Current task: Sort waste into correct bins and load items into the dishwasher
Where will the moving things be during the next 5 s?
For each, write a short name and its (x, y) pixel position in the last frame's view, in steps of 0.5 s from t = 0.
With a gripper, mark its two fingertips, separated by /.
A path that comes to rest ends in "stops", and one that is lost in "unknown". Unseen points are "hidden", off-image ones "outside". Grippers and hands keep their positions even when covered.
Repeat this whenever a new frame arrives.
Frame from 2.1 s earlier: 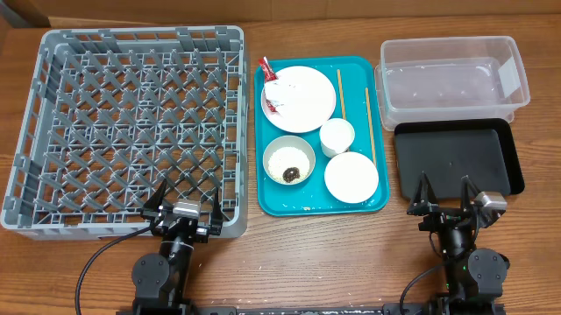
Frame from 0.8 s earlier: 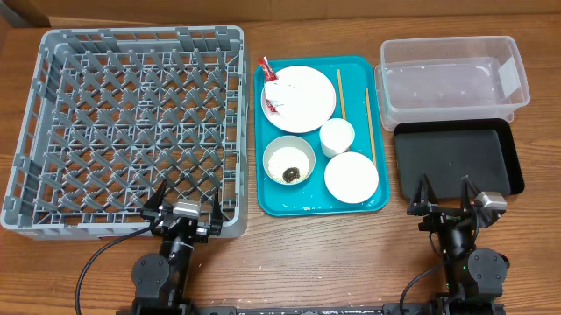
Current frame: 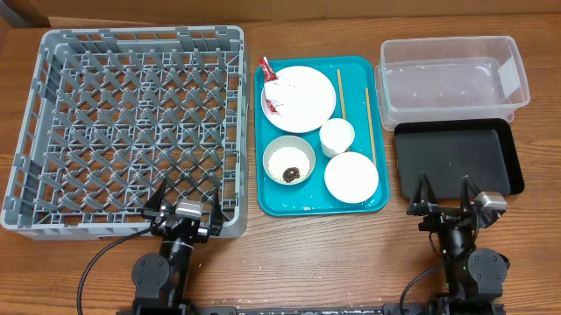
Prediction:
robot's left gripper: (167, 181)/(215, 190) (166, 179)/(214, 185) (150, 163)/(203, 169) (141, 107)/(199, 115) (134, 93)/(194, 99) (132, 106)/(191, 110) (144, 108)/(199, 110) (157, 109)/(207, 111) stops
robot's right gripper: (420, 173)/(463, 177) (406, 178)/(448, 175) (413, 176)/(463, 164) (411, 149)/(462, 134) (374, 91)/(413, 77) (291, 84)/(324, 67) (290, 100)/(322, 84) (280, 88)/(311, 73) (276, 104)/(306, 90) (270, 110)/(298, 93) (280, 109)/(298, 99)

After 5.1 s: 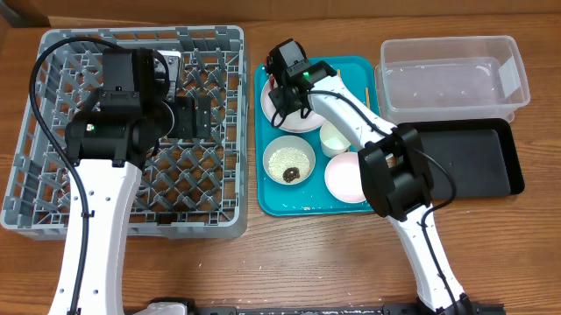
red foil wrapper: (269, 85) hidden hidden hidden hidden (445, 68) hidden hidden (445, 68) stops
crumpled white napkin: hidden hidden hidden (428, 54) (438, 79) (427, 90) stops
robot's right gripper: (282, 108)/(297, 99) (296, 102)/(296, 101) (339, 28)/(339, 28) (458, 23)/(458, 23) (454, 69)/(454, 69) (438, 71)/(454, 93) (421, 42)/(459, 64) (333, 78)/(369, 85) (294, 125)/(319, 126) (259, 140)/(282, 139) (264, 152)/(283, 152)

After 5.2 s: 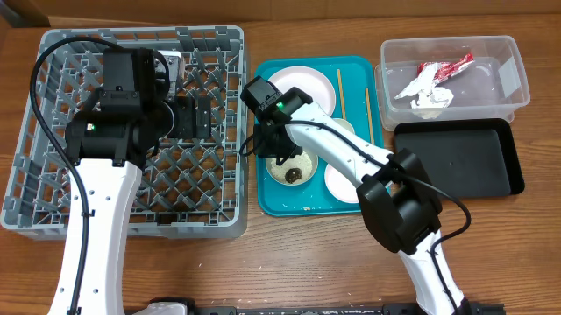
grey bowl: (292, 161) (300, 156) (306, 151) (368, 148) (460, 152) (436, 151) (442, 147) (445, 148) (453, 147) (458, 147) (448, 134)
white rice: (291, 165) (300, 160) (306, 156) (368, 154) (461, 158) (437, 155) hidden hidden hidden (447, 171) (448, 171)
dark brown food scrap: (294, 175) (307, 166) (312, 160) (373, 157) (464, 162) (437, 159) hidden hidden hidden (451, 182) (451, 182)
robot's right gripper: (268, 154)/(280, 154) (278, 160)/(279, 160) (282, 165)/(282, 165) (320, 118)/(321, 118) (443, 142)/(443, 142) (416, 143)/(416, 143) (438, 137)/(439, 137) (434, 152)/(435, 152) (457, 143)/(457, 143) (467, 145)/(466, 145) (457, 136)/(457, 136)

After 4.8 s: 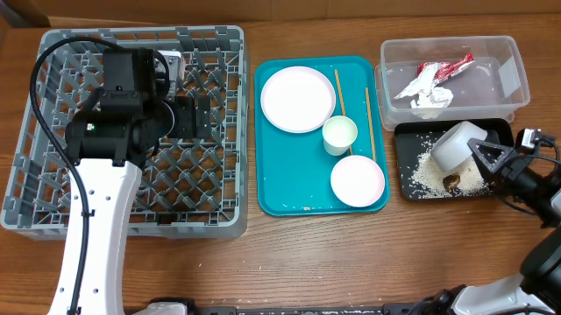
grey bowl: (458, 146) (420, 123) (334, 133) (294, 157) hidden (286, 160) stops
white cup: (339, 136) (339, 136) (339, 136) (339, 136) (339, 136) (339, 136) (339, 136) (339, 136) (339, 136) (341, 110) (344, 75)
robot's left gripper: (157, 109)/(207, 111) (157, 109)/(207, 111) (157, 109)/(207, 111) (157, 109)/(207, 111) (157, 109)/(207, 111) (157, 109)/(207, 111) (158, 109)/(207, 111) (160, 109)/(209, 110) (164, 109)/(213, 110) (167, 111)/(215, 111) (225, 113)/(258, 114)
robot's right gripper: (467, 143)/(467, 143) (422, 113)/(422, 113) (309, 148)/(309, 148) (280, 182)/(280, 182) (274, 184)/(287, 174) (270, 147)/(287, 138) (326, 126)/(345, 127) (348, 125)/(367, 128) (353, 139)/(361, 141) (354, 139)/(355, 139) (363, 82)/(363, 82)

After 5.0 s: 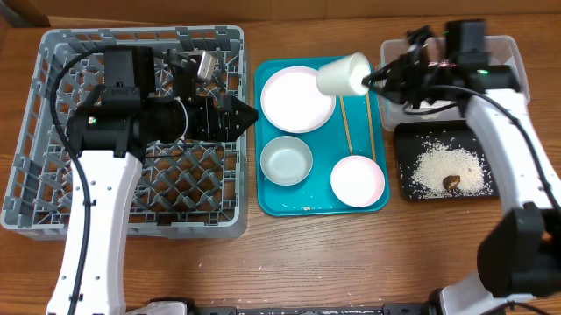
white cup: (344, 75) (311, 82) (279, 95) (262, 98) (262, 96) (263, 89) (257, 95) (252, 97) (249, 95) (246, 93) (233, 136)
robot's left gripper: (225, 113)/(258, 114) (270, 116)/(272, 100) (272, 117)/(269, 94) (272, 116)/(269, 95) (258, 111)/(254, 87) (258, 111)/(253, 87) (258, 111)/(253, 87) (257, 108)/(254, 89) (257, 109)/(255, 92) (233, 100)/(247, 84) (202, 113)/(235, 107)
robot's right gripper: (363, 82)/(363, 82) (326, 86)/(326, 86) (289, 94)/(289, 94) (283, 97)/(283, 97) (284, 97)/(284, 97) (285, 88)/(285, 88) (283, 93)/(283, 93) (278, 97)/(278, 97) (276, 94)/(281, 98) (339, 70)/(350, 87) (352, 97)/(373, 116)

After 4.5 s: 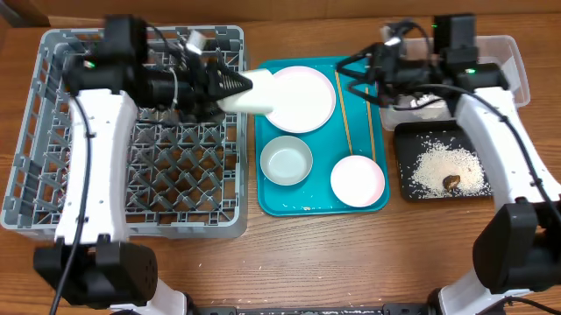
white cup: (246, 93) (233, 136) (220, 180) (210, 200) (214, 197) (218, 203) stops
robot's left gripper: (233, 100)/(247, 84) (202, 113)/(235, 107) (199, 178)/(231, 172) (191, 192)/(221, 185) (196, 198)/(224, 190) (201, 205)/(229, 198) (188, 207)/(233, 195) (206, 136)/(252, 128) (258, 125)/(293, 130) (270, 126)/(290, 137) (272, 137)/(286, 146)
robot's right gripper: (339, 70)/(350, 87) (352, 97)/(373, 116) (356, 105)/(380, 123) (357, 107)/(382, 124) (357, 107)/(383, 124) (357, 108)/(383, 124) (357, 108)/(383, 124) (387, 81)/(417, 100) (427, 87)/(462, 111) stops

